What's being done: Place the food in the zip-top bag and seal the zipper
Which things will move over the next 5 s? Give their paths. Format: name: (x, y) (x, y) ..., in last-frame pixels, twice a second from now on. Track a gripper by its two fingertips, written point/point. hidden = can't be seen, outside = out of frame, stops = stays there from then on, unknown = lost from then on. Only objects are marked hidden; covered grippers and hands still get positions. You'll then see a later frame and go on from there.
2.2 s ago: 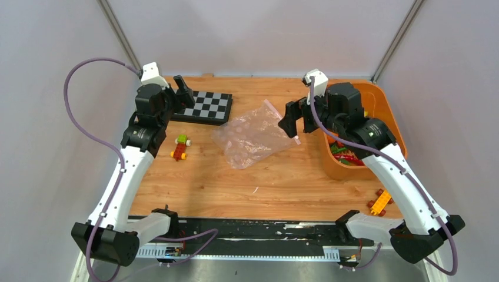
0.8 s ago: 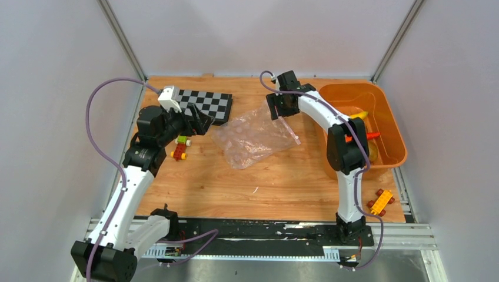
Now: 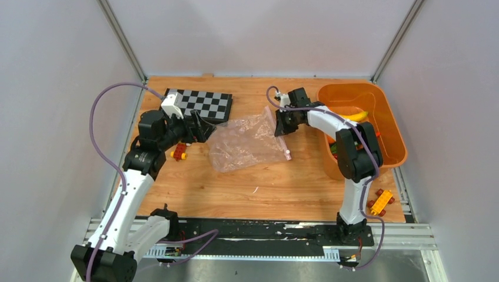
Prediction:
clear zip-top bag: (249, 142) (243, 149) (238, 157) (238, 159) (239, 162) (238, 167) (236, 172) (232, 174) (227, 175) (223, 179) (223, 179)
robot's left gripper: (196, 126)/(214, 127) (219, 148)/(236, 150) (248, 151)/(262, 155) (256, 148)/(270, 151) (262, 151)/(265, 151) (261, 152)/(265, 153) (262, 156)/(263, 156) (259, 158)/(259, 158) (254, 156)/(254, 156) (253, 157)/(253, 157) (237, 171)/(249, 176)
robot's right gripper: (275, 135)/(276, 135) (262, 160)/(262, 160) (265, 162)/(266, 162) (267, 166)/(267, 166) (265, 167)/(266, 167) (263, 170)/(263, 170) (259, 173)/(260, 173) (260, 174)/(260, 173) (263, 162)/(274, 155) (258, 165)/(261, 164) (262, 164)/(268, 163)

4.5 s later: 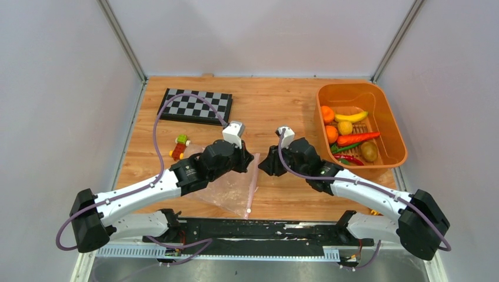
clear zip-top bag: (223, 179) (223, 179) (221, 178) (217, 177) (215, 176) (214, 176) (219, 171) (228, 164) (231, 164) stops
robot's left gripper: (253, 156)/(253, 156) (239, 168)/(250, 173) (241, 182)/(256, 189) (238, 179)/(250, 184) (242, 179)/(250, 183) (241, 178)/(245, 179) (241, 178)/(241, 178) (251, 167)/(251, 167) (252, 168)/(252, 168) (247, 165)/(251, 167) (242, 165)/(252, 170)
robot's right gripper: (258, 166)/(262, 164) (260, 164)/(266, 162) (274, 158)/(281, 158) (282, 158)/(289, 159) (281, 157)/(288, 158) (280, 157)/(287, 158) (278, 158)/(285, 159) (264, 158)/(273, 158) (261, 157)/(267, 156) (260, 160)/(260, 160) (259, 158)/(259, 158)

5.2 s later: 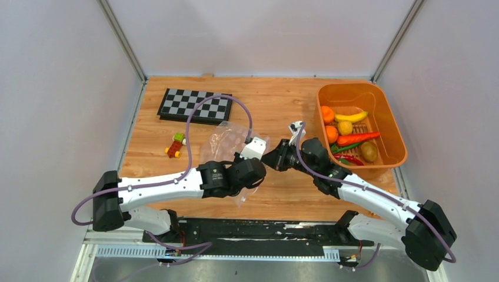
yellow lemon: (345, 128) (345, 128) (345, 128) (345, 128) (345, 128) (345, 128) (345, 128) (345, 128) (344, 127) (343, 123) (326, 131)
robot's left gripper: (246, 167)/(248, 168) (234, 157)/(234, 157) (241, 167)/(241, 167) (240, 164)/(240, 164) (246, 165)/(246, 165) (244, 164)/(244, 164) (243, 165)/(243, 165) (243, 166)/(243, 166) (241, 167)/(241, 167) stops
robot's right gripper: (260, 158)/(260, 158) (265, 161)/(266, 161) (263, 164)/(265, 163) (265, 164)/(276, 156) (287, 147)/(304, 143) (329, 112)/(354, 117) (337, 119)/(356, 127) (338, 122)/(355, 129) (339, 123)/(352, 129) (339, 120)/(351, 125) (334, 119)/(345, 124)

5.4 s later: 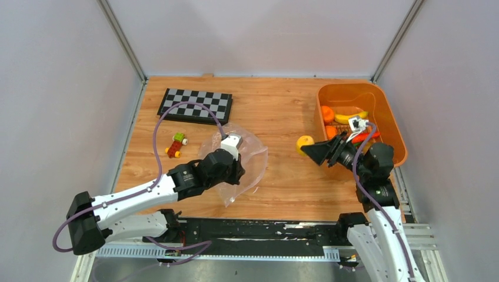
clear zip-top bag: (233, 161) (238, 163) (241, 164) (238, 164) (234, 157) (238, 154) (242, 153) (235, 150) (231, 150) (235, 153) (239, 153)
yellow lemon: (305, 144) (284, 152) (265, 158) (261, 159) hidden (241, 163) (242, 165) (234, 165) hidden hidden hidden
robot's left gripper: (244, 171)/(244, 171) (255, 167)/(255, 167) (255, 165)/(255, 165) (253, 162)/(253, 162) (245, 156)/(245, 156) (244, 148)/(244, 148) (240, 158)/(240, 158) (225, 142)/(225, 142) (231, 153)/(231, 153) (240, 154)/(240, 154) (248, 153)/(248, 153)
robot's right gripper: (302, 146)/(309, 143) (272, 168)/(277, 160) (263, 162)/(273, 154) (256, 162)/(270, 149) (269, 162)/(282, 146) (289, 150)/(311, 144) (273, 154)/(290, 144) (241, 161)/(256, 151) (260, 146)/(280, 139) (335, 111)/(357, 121) (352, 111)/(366, 123)

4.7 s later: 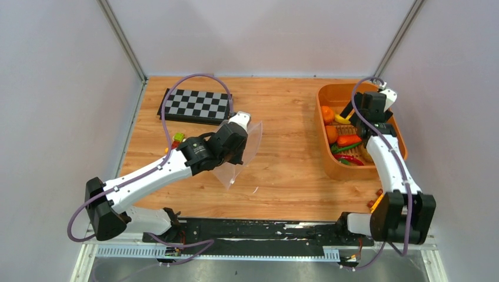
clear zip-top bag: (235, 153) (242, 153) (242, 153) (240, 154) (237, 156) (237, 156) (240, 158) (245, 161) (247, 162) (246, 161) (245, 157)
yellow banana: (351, 118) (351, 118) (351, 118) (348, 118) (348, 118) (344, 120) (323, 124) (299, 139) (284, 143) (277, 142) (269, 140)
robot's left gripper: (241, 153)/(241, 153) (249, 156)/(249, 156) (249, 156)/(249, 156) (247, 157)/(247, 157) (244, 159)/(244, 159) (243, 163)/(243, 163) (247, 160)/(247, 160) (256, 166)/(256, 166) (257, 168)/(257, 168) (261, 160)/(261, 160) (261, 152)/(261, 152)
robot's right gripper: (347, 112)/(366, 124) (353, 109)/(365, 121) (352, 112)/(360, 124) (352, 114)/(356, 119) (361, 107)/(366, 112) (360, 113)/(366, 118) (314, 128)/(321, 129) (295, 138)/(303, 137) (289, 137)/(298, 136) (278, 138)/(287, 137) (270, 138)/(279, 136)

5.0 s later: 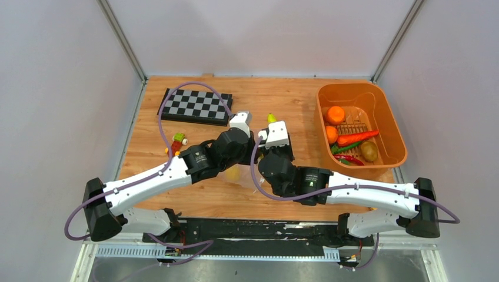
yellow lemon: (232, 173) (242, 168) (242, 164) hidden hidden (239, 165) hidden hidden hidden hidden hidden
yellow banana: (269, 140) (251, 154) (247, 156) (247, 156) (247, 157) (247, 158) (247, 158) (245, 157) (247, 159) stops
orange fruit: (335, 115) (335, 115) (335, 115) (335, 115) (335, 115) (335, 115) (335, 115) (335, 116) (335, 116) (338, 123) (341, 130)
orange fruit: (330, 134) (330, 134) (330, 134) (330, 134) (330, 134) (330, 134) (330, 134) (330, 134) (330, 134) (331, 139) (333, 144)
robot's left gripper: (261, 152)/(261, 152) (259, 147)/(259, 147) (253, 145)/(253, 145) (250, 147)/(250, 147) (247, 148)/(247, 148) (249, 150)/(249, 150) (246, 151)/(246, 151) (244, 149)/(244, 149) (247, 152)/(247, 152) (247, 152)/(247, 152) (245, 155)/(245, 155)
robot's right gripper: (271, 138)/(279, 136) (260, 146)/(279, 139) (273, 145)/(294, 137) (302, 141)/(325, 139) (304, 136)/(331, 135) (336, 107)/(361, 111) (340, 108)/(362, 113) (330, 111)/(350, 118) (329, 109)/(345, 115) (332, 114)/(347, 120) (337, 117)/(353, 125)

